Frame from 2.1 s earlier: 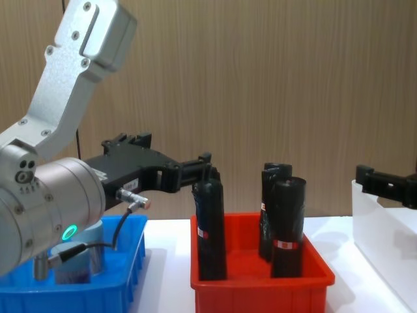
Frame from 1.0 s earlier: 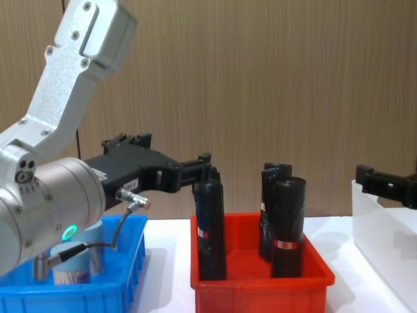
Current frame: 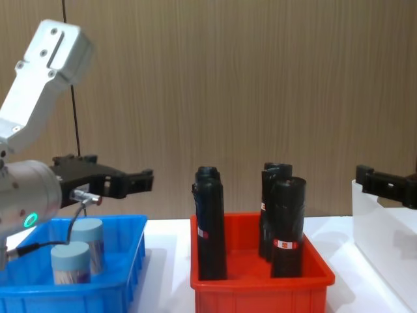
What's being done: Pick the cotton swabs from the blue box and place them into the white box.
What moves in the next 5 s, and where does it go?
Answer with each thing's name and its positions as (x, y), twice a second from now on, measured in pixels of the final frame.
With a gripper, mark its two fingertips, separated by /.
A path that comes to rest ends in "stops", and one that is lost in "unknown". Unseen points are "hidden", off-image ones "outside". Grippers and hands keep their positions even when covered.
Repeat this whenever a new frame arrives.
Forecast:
cotton swab jar with light blue lid: (72, 272) (72, 272) (72, 272) (72, 272) (72, 272) (70, 271) (74, 246) (113, 199) (156, 156) (214, 134) (264, 126)
left gripper: (149, 179)/(92, 162) (125, 196)/(70, 187) (112, 212)/(59, 209) (104, 230)/(54, 231) (100, 247)/(51, 248) (89, 254)/(59, 250) (94, 231)/(65, 226) (132, 183)/(103, 177) (174, 139)/(145, 133) (230, 114)/(205, 111) (279, 103)/(256, 102)

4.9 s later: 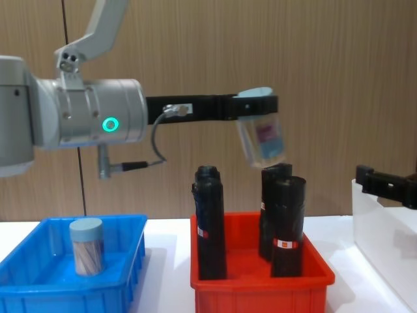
cotton swab jar with light blue lid: (260, 127) (282, 123) (286, 122) (290, 121) (291, 121) (290, 121) (290, 121) (292, 116) (295, 116) (325, 131) (372, 145)
left gripper: (275, 104)/(252, 102) (297, 98)/(274, 98) (301, 97)/(278, 97) (306, 96)/(281, 96) (306, 96)/(281, 96) (306, 96)/(281, 96) (306, 96)/(281, 96) (311, 96)/(265, 95) (311, 96)/(262, 94) stops
right gripper: (360, 175)/(416, 164) (358, 174)/(416, 163) (329, 165)/(385, 146) (300, 156)/(352, 129) (283, 156)/(333, 127) (274, 156)/(319, 130) (274, 153)/(310, 135) (276, 148)/(309, 132) (279, 147)/(312, 132) (310, 159)/(343, 144) (360, 170)/(383, 157)

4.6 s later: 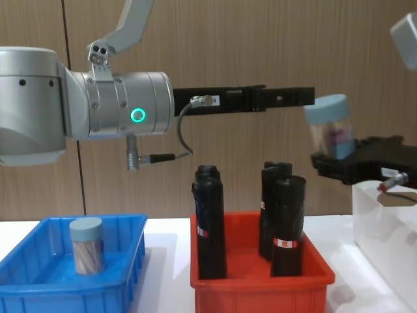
cotton swab jar with light blue lid: (331, 134) (382, 148) (414, 161) (416, 170) hidden hidden hidden hidden hidden hidden hidden
left gripper: (311, 96)/(262, 94) (311, 96)/(262, 94) (311, 96)/(262, 94) (311, 96)/(262, 94) (311, 96)/(262, 94) (311, 96)/(262, 94) (311, 96)/(262, 94) (305, 105)/(257, 103) (290, 120)/(244, 116) (263, 137)/(213, 127) (236, 155)/(182, 137)
right gripper: (316, 161)/(349, 147) (371, 172)/(392, 159) (404, 178)/(416, 167) outside (416, 203)/(416, 191) (416, 195)/(416, 183) outside outside outside outside (360, 175)/(416, 164)

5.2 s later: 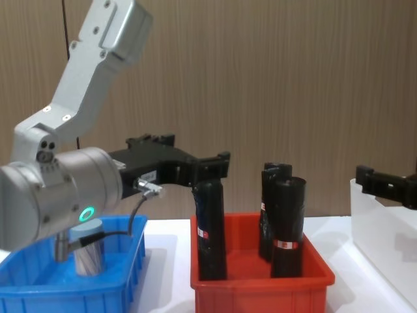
left gripper: (225, 162)/(169, 142) (219, 162)/(161, 141) (212, 162)/(153, 141) (207, 162)/(146, 141) stops
right gripper: (360, 175)/(416, 164) (356, 176)/(413, 165) (352, 177)/(409, 167) (346, 180)/(400, 169) (322, 188)/(368, 175) (300, 194)/(344, 181) (296, 195)/(335, 185) (293, 194)/(329, 186) (287, 193)/(320, 186) (276, 192)/(302, 185) (267, 193)/(285, 185)

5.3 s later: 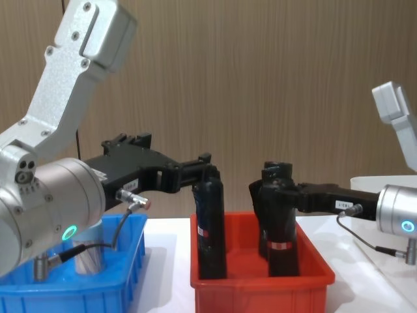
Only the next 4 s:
black garbage bag roll: (278, 230) (296, 198) (314, 166) (346, 138) (399, 132) (416, 147) hidden hidden hidden
right gripper: (263, 194)/(275, 186) (285, 162)/(297, 155) (307, 129)/(319, 124) (339, 99)/(352, 95) (389, 94)/(402, 89) outside outside outside (416, 161)/(416, 153)

